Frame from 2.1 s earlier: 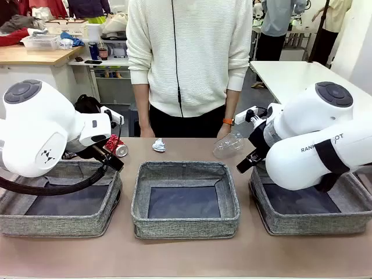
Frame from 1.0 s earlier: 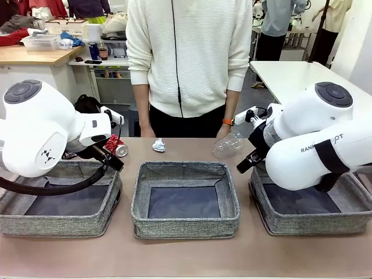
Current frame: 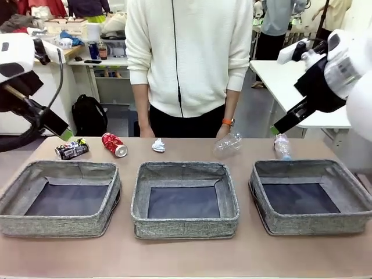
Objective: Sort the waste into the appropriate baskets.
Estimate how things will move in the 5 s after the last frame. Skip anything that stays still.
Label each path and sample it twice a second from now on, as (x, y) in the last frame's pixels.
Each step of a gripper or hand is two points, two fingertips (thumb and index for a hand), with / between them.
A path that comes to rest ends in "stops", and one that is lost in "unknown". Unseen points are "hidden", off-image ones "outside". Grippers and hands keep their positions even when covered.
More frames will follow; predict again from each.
hand on the left: (155, 142)/(151, 151) (156, 142)/(151, 151) (155, 142)/(151, 150) (158, 139)/(153, 146) (161, 133)/(155, 141) (163, 126)/(157, 136) (164, 118)/(159, 132) (166, 113)/(160, 129) stops
robot's left gripper: (68, 137)/(44, 123) (67, 129)/(65, 130) (13, 84)/(37, 112) (11, 84)/(35, 113) (10, 85)/(35, 113) (10, 85)/(35, 113) (24, 89)/(43, 116) (136, 116)/(120, 127) (155, 125)/(136, 131) (146, 133)/(123, 137) (158, 139)/(133, 139)
robot's right gripper: (297, 114)/(274, 130) (309, 127)/(297, 123) (333, 129)/(340, 97) (333, 137)/(338, 108) stops

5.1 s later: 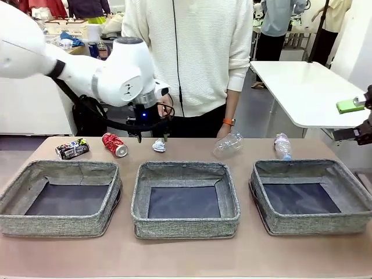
crumpled white paper: (159, 146) (159, 146) (159, 146) (159, 146) (159, 146) (159, 146) (160, 147) (146, 138) (126, 122) (117, 115) (133, 78)
hand on the left: (166, 114)/(161, 130) (167, 115)/(162, 130) (167, 115)/(162, 130) (167, 115)/(162, 130) (167, 115)/(162, 130) (167, 115)/(162, 130) (167, 115)/(162, 130) (167, 117)/(165, 130) (154, 132)/(151, 142) (142, 140)/(138, 149) (142, 141)/(137, 149)
hand on the right: (217, 141)/(220, 148) (217, 141)/(220, 149) (217, 141)/(220, 149) (217, 141)/(220, 149) (217, 141)/(220, 149) (217, 141)/(220, 149) (217, 141)/(220, 149) (216, 141)/(219, 149) (212, 141)/(215, 149) (208, 141)/(211, 149) (209, 141)/(212, 149)
robot's left gripper: (162, 140)/(139, 140) (165, 142)/(143, 144) (166, 141)/(146, 143) (167, 143)/(147, 145) (165, 145)/(150, 146) (162, 145)/(153, 146) (157, 147)/(156, 147) (146, 146)/(145, 146) (124, 110)/(123, 110) (113, 116)/(111, 116) (119, 107)/(117, 107)

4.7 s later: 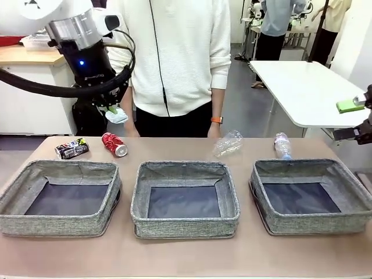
crumpled white paper: (117, 115) (144, 54) (186, 42) (201, 37) (200, 38) (200, 38) (200, 38) (200, 38) (204, 48) (207, 58) (201, 95)
hand on the left: (139, 140)/(135, 149) (143, 141)/(138, 150) (154, 141)/(150, 150) (159, 141)/(155, 150) (160, 141)/(156, 150) (160, 141)/(156, 150) (173, 131)/(174, 137) (183, 124)/(171, 142) (182, 124)/(170, 142) stops
hand on the right: (208, 141)/(211, 149) (209, 141)/(213, 149) (217, 142)/(220, 150) (221, 142)/(224, 150) (221, 142)/(224, 150) (221, 142)/(224, 150) (221, 141)/(224, 149) (219, 140)/(222, 148) stops
robot's left gripper: (114, 115)/(113, 115) (140, 60)/(138, 61) (188, 30)/(187, 30) (192, 40)/(191, 40) (194, 41)/(192, 41) (194, 41)/(192, 41) (194, 41)/(192, 41) (194, 41)/(192, 41) (194, 41)/(192, 41) (196, 44)/(195, 44) (195, 105)/(194, 105)

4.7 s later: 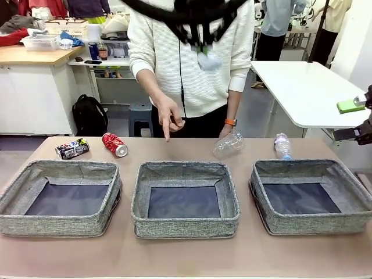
crumpled white paper: (209, 62) (196, 117) (186, 167) (184, 193) (184, 214) stops
hand on the left: (180, 124)/(168, 141) (180, 124)/(168, 141) (180, 124)/(168, 141) (180, 124)/(168, 141) (179, 124)/(168, 141) (174, 126)/(164, 140) (156, 136)/(152, 143) (144, 139)/(140, 147) (140, 141)/(136, 149) (147, 140)/(143, 149) (153, 140)/(149, 149)
hand on the right: (218, 140)/(221, 148) (218, 140)/(221, 149) (218, 141)/(221, 149) (218, 141)/(221, 149) (217, 141)/(220, 149) (216, 141)/(219, 149) (211, 141)/(214, 149) (207, 141)/(210, 149) (207, 141)/(210, 149) (214, 138)/(219, 143) (238, 123)/(253, 130)
robot's left gripper: (203, 63)/(201, 64) (190, 128)/(188, 128) (182, 162)/(181, 161) (197, 160)/(168, 157) (194, 158)/(171, 156) (203, 135)/(171, 138) (148, 56)/(132, 91) (86, 93)/(80, 133) (91, 81)/(83, 121) stops

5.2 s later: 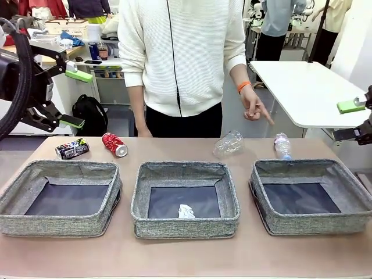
hand on the right: (251, 114)/(273, 124) (253, 116)/(274, 128) (255, 115)/(275, 127) (254, 115)/(275, 128) (253, 115)/(274, 128) (252, 116)/(271, 128) (251, 117)/(271, 130) stops
robot's right gripper: (335, 137)/(340, 108) (335, 137)/(340, 108) (324, 143)/(308, 129) (329, 125)/(300, 125) (320, 135)/(292, 134) (295, 142)/(272, 138) (298, 148)/(275, 144) (296, 150)/(273, 145) (287, 148)/(275, 145) (286, 148)/(274, 145) (283, 147)/(279, 146)

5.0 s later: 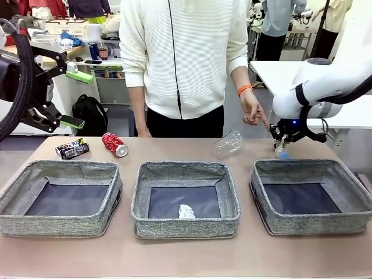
clear plastic bottle with blue cap: (281, 146) (301, 129) (303, 121) (293, 120) (292, 114) (245, 62) (202, 15) (189, 5) (190, 19) stops
hand on the left: (152, 141)/(148, 149) (151, 140)/(147, 149) (146, 140)/(142, 149) (139, 141)/(135, 149) (141, 141)/(137, 149) (155, 141)/(151, 150) (163, 141)/(159, 149) (166, 141)/(162, 149) (159, 141)/(155, 149) (155, 141)/(151, 149) (155, 141)/(151, 149)
hand on the right: (252, 119)/(270, 131) (232, 131)/(241, 140) (216, 139)/(219, 146) (208, 141)/(212, 149) (210, 141)/(213, 149) (219, 142)/(222, 150) (226, 143)/(229, 151) (229, 143)/(232, 152) (222, 142)/(225, 151) (218, 141)/(221, 150) (217, 139)/(220, 146)
robot's right gripper: (283, 147)/(279, 146) (305, 137)/(301, 136) (302, 107)/(298, 106) (294, 120)/(290, 119) (297, 119)/(292, 118) (252, 59)/(245, 59) (197, 7)/(189, 5) (190, 2)/outside (193, 30)/(185, 29) (190, 20)/(183, 18) (190, 20)/(182, 19)

